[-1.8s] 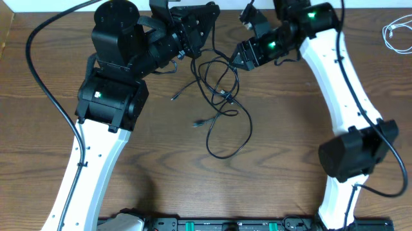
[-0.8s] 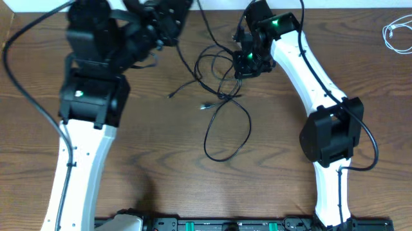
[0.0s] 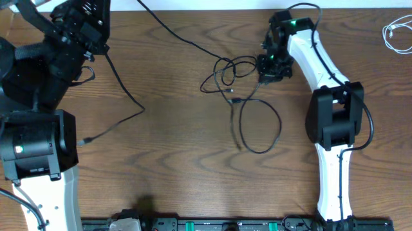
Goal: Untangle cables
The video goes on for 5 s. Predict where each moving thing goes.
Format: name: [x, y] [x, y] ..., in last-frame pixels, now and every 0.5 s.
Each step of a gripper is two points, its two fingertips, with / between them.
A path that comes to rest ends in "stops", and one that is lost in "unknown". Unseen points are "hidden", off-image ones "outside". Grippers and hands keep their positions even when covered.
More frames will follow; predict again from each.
short black cable: [251, 100] [261, 96] [266, 94] [266, 96] [235, 96] [228, 96] [228, 96] [228, 96] [228, 99] [236, 98] [243, 104]
long black cable: [167, 67] [164, 67] [132, 70] [120, 77] [104, 95] [119, 99] [131, 106] [134, 106] [137, 107] [148, 90] [154, 86]
robot's left gripper: outside outside [11, 6]/[12, 5] outside outside [56, 9]/[57, 8] [91, 36]/[92, 36] [110, 51]/[111, 51] [110, 55]/[111, 55] [106, 57]/[107, 56] [73, 61]/[74, 60]
robot's right gripper: [261, 81]/[264, 82] [278, 79]/[281, 79] [289, 79]/[292, 80] [306, 78]/[309, 79] [306, 75]/[306, 75] [242, 75]/[250, 74] [191, 79]/[205, 66] [165, 92]/[177, 75] [176, 87]/[176, 86] [198, 33]/[198, 33] [217, 48]/[217, 48]

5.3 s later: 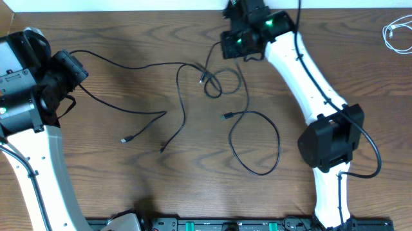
short black cable: [243, 112] [264, 109] [278, 108] [265, 112] [252, 117] [247, 116] stops
long black cable: [154, 93] [136, 98] [121, 102] [122, 98] [124, 95] [126, 94] [127, 95] [128, 96] [130, 96] [135, 95] [141, 88]
robot's left gripper: [74, 66]/[75, 65] [55, 55]/[57, 54] [48, 42]/[49, 42] [54, 32]/[55, 31] [65, 32]/[66, 31] [74, 33]/[75, 33] [79, 34]/[80, 34] [86, 38]/[88, 38] [88, 41]/[89, 41] [89, 42]/[90, 41] [106, 60]/[107, 60]
robot's right gripper: [227, 49]/[227, 49] [302, 37]/[302, 37] [302, 47]/[302, 47] [238, 50]/[245, 50] [217, 56]/[240, 52] [232, 50]/[260, 49] [183, 62]/[205, 51] [154, 89]/[171, 77] [142, 97]/[158, 83] [153, 94]/[156, 92] [178, 73]/[179, 73]

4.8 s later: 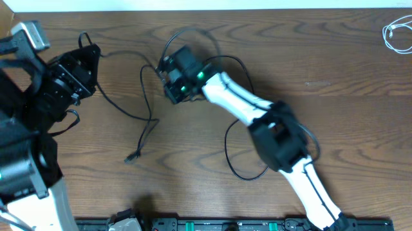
long black cable: [138, 94] [147, 80] [152, 89] [157, 98] [171, 102] [175, 103] stops
robot's left gripper: [97, 51]/[98, 50] [134, 74]/[135, 73] [161, 82]/[162, 82] [167, 69]/[167, 69] [174, 68]/[175, 67] [176, 67]/[177, 66] [166, 73]/[167, 72] [158, 78]/[159, 77] [160, 84]/[174, 73] [157, 79]/[177, 63] [153, 79]/[173, 62]
robot's right gripper: [168, 92]/[169, 91] [180, 74]/[181, 73] [181, 81]/[181, 80] [179, 81]/[181, 80] [172, 84]/[177, 80] [175, 81]/[176, 80] [190, 80]/[190, 80] [223, 86]/[223, 86] [207, 87]/[216, 83] [199, 87]/[211, 80] [174, 97]/[185, 85]

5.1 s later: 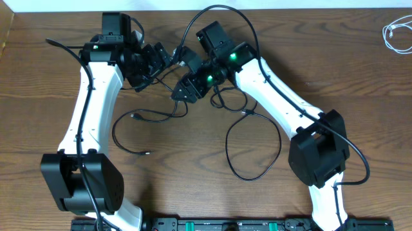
long black cable: [175, 103] [173, 105] [171, 110] [176, 108] [182, 105] [185, 104] [186, 105] [184, 111] [230, 89] [295, 55] [341, 44]
robot's left gripper: [153, 79]/[173, 62] [135, 75]/[151, 54] [114, 76]/[124, 51] [108, 88]/[120, 64] stops
robot's right gripper: [172, 98]/[183, 86] [166, 97]/[176, 85] [158, 105]/[169, 91] [163, 103]/[168, 98] [195, 88]/[195, 88] [222, 86]/[224, 84] [210, 97]/[222, 90] [216, 94]/[216, 94] [219, 82]/[219, 82] [298, 15]/[298, 15] outside

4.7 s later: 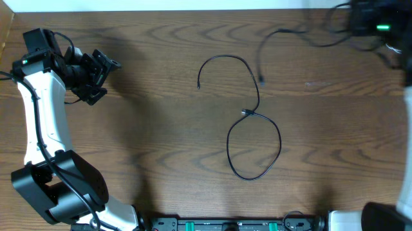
long black cable: [325, 40] [355, 47] [384, 55] [399, 61] [400, 77] [400, 87] stops
robot's left gripper: [106, 90]/[120, 67] [106, 90]/[120, 67] [106, 90]/[120, 67] [107, 91]/[120, 68] [107, 92]/[121, 69] [106, 83]/[123, 65] [94, 79]/[119, 65] [97, 90]/[122, 75] [97, 90]/[122, 76] [97, 90]/[122, 76] [93, 92]/[119, 76]
robot's right gripper: outside outside outside outside outside outside [337, 32]/[364, 42] [269, 75]/[294, 74] [247, 102]/[268, 103] [244, 108]/[262, 109] [241, 114]/[258, 112]

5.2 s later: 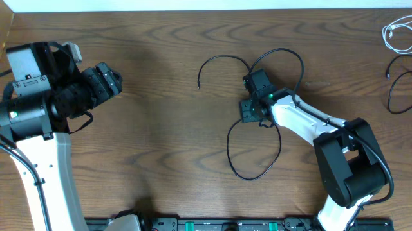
short black cable: [247, 116] [241, 121] [239, 108] [257, 77] [327, 48] [370, 50] [371, 53] [362, 56] [359, 58] stops
robot's right gripper: [242, 115]/[258, 113] [252, 115]/[254, 115] [251, 97]/[251, 97] [267, 63]/[267, 63] [352, 14]/[352, 14] outside [404, 17]/outside [392, 20]/outside [365, 15]/[403, 21] [319, 35]/[360, 36] [307, 39]/[346, 41]

